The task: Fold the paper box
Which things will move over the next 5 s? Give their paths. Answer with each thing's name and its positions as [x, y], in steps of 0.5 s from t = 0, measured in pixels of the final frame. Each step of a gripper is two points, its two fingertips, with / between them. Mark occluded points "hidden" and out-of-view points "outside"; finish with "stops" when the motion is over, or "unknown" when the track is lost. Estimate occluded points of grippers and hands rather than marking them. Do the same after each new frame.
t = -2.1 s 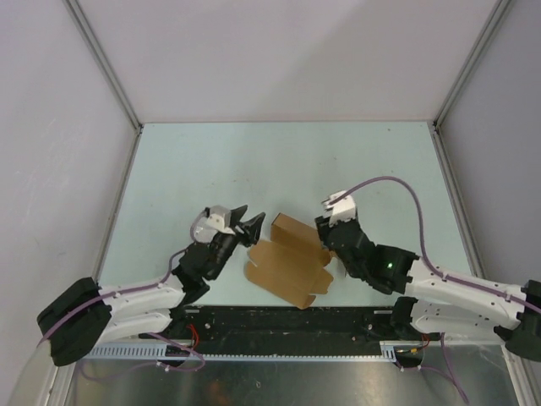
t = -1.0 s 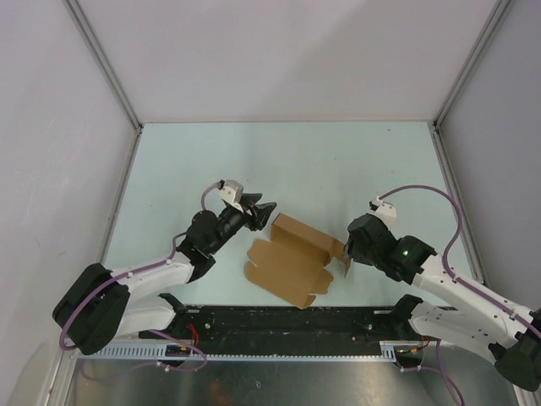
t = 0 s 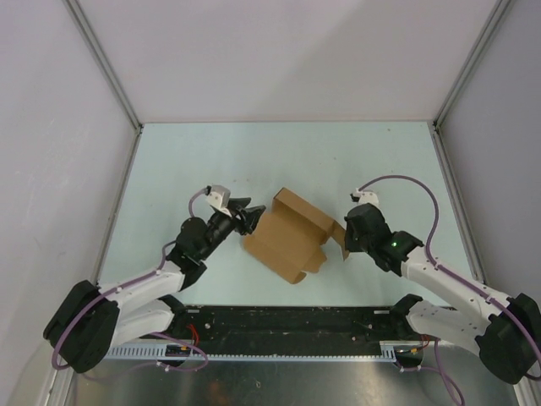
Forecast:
brown cardboard box: [292, 234] [287, 225] [285, 223] [284, 223] [284, 222] [283, 222] [283, 222] [283, 222] [283, 222] [282, 223] [278, 225]
robot's left gripper: [251, 198]/[263, 205] [251, 214]/[261, 222] [265, 230]/[273, 240] [269, 236]/[279, 245] [273, 229]/[284, 236] [282, 232]/[291, 239] [307, 242]/[307, 242] [313, 247]/[313, 247] stops
robot's right gripper: [346, 238]/[346, 238] [336, 217]/[336, 216] [333, 207]/[334, 207] [329, 211]/[331, 208] [323, 212]/[331, 204] [332, 203]/[345, 201] [350, 213]/[352, 213] [334, 217]/[346, 218] [331, 217]/[337, 218] [332, 216]/[332, 216] [325, 219]/[325, 219]

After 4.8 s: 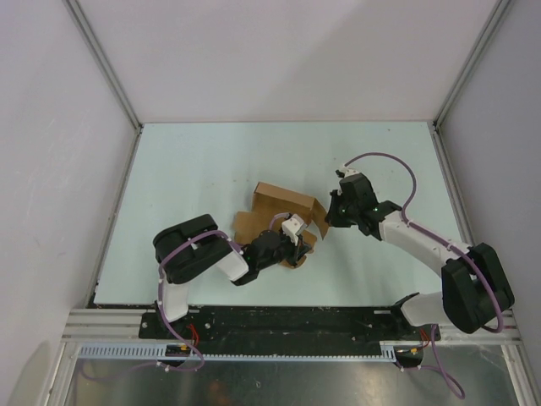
brown cardboard box: [280, 223] [275, 230] [269, 238] [267, 239] [265, 238] [264, 236] [265, 234] [272, 229] [282, 228] [286, 228] [289, 229]
robot's left gripper: [311, 246]/[311, 246] [311, 246]/[311, 246] [308, 249]/[308, 249] [309, 250]/[309, 250] [275, 233]/[275, 233] [237, 240]/[237, 240] [233, 244]/[233, 244] [231, 242]/[231, 242] [237, 244]/[237, 244] [248, 248]/[248, 248] [255, 251]/[255, 251]
robot's right gripper: [327, 219]/[327, 219] [315, 221]/[315, 221] [311, 225]/[311, 225] [309, 226]/[309, 226] [307, 224]/[307, 224] [307, 223]/[307, 223] [311, 220]/[311, 220] [321, 213]/[321, 213] [334, 209]/[334, 209] [329, 208]/[329, 208] [326, 206]/[326, 206]

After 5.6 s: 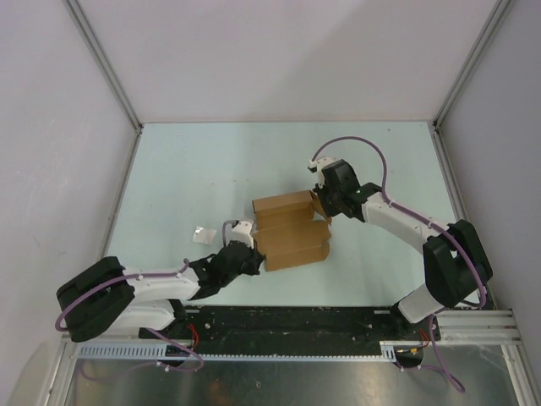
robot's left gripper: [263, 256]/[263, 256] [266, 262]/[266, 262] [290, 255]/[290, 255] [322, 242]/[322, 242] [319, 234]/[319, 234] [320, 235]/[320, 235] [321, 235]/[321, 235] [315, 234]/[315, 234] [281, 199]/[281, 199] [275, 209]/[275, 209] [275, 209]/[275, 209]
robot's right gripper: [326, 208]/[326, 208] [327, 205]/[327, 205] [326, 206]/[326, 206] [323, 208]/[323, 208] [323, 208]/[323, 208] [322, 208]/[322, 208] [320, 210]/[320, 210] [320, 210]/[320, 210] [319, 211]/[319, 211] [317, 212]/[317, 212] [311, 216]/[316, 213]

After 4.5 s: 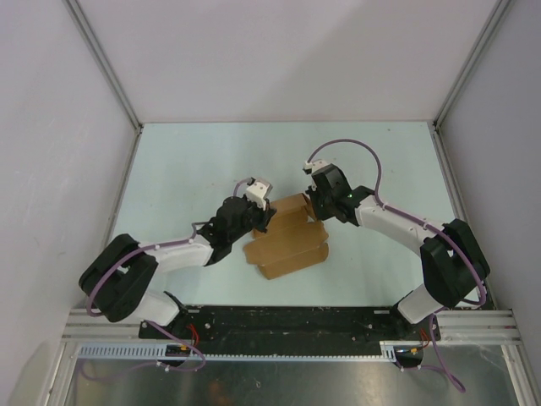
robot's right gripper: [317, 212]/[317, 212] [311, 216]/[316, 213] [306, 216]/[313, 213] [299, 212]/[306, 210] [322, 205]/[334, 202] [334, 204]/[345, 202] [328, 198]/[339, 195] [316, 206]/[324, 201] [312, 213]/[318, 208] [307, 218]/[315, 209] [300, 216]/[308, 206]

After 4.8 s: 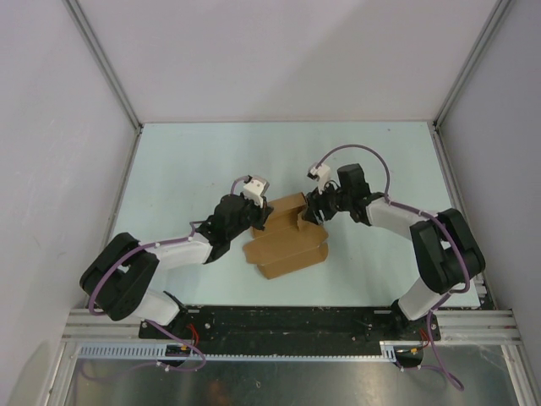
robot's right gripper: [303, 217]/[311, 208] [298, 218]/[307, 208] [296, 216]/[305, 207] [294, 212]/[300, 206] [291, 207]/[293, 206] [290, 208]/[291, 208] [290, 209]/[290, 208] [285, 216]/[295, 208] [299, 197]/[299, 197] [288, 206]/[288, 206] [287, 203]/[287, 203]

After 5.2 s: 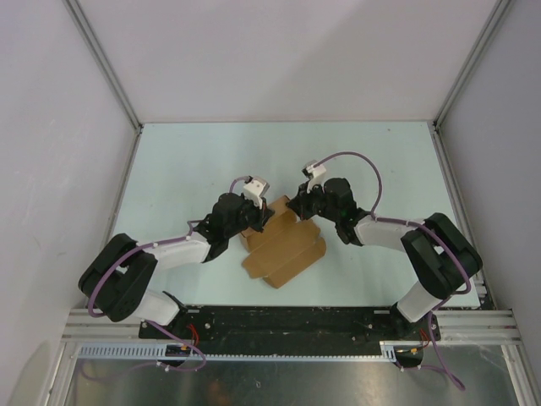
robot's left gripper: [273, 211]/[273, 211] [273, 211]/[273, 211] [272, 210]/[272, 210] [261, 204]/[261, 204] [249, 208]/[254, 210] [245, 215]/[251, 217] [242, 226]/[249, 227] [241, 246]/[249, 247] [246, 253]/[254, 253] [246, 267]/[256, 267] [243, 269]/[253, 268]
robot's right gripper: [287, 203]/[287, 203] [285, 206]/[285, 206] [289, 200]/[289, 200] [314, 198]/[325, 195] [329, 241]/[344, 244] [322, 251]/[337, 254] [317, 246]/[327, 246] [321, 247]/[321, 247] [320, 255]/[320, 255] [324, 259]/[324, 259] [306, 258]/[306, 258]

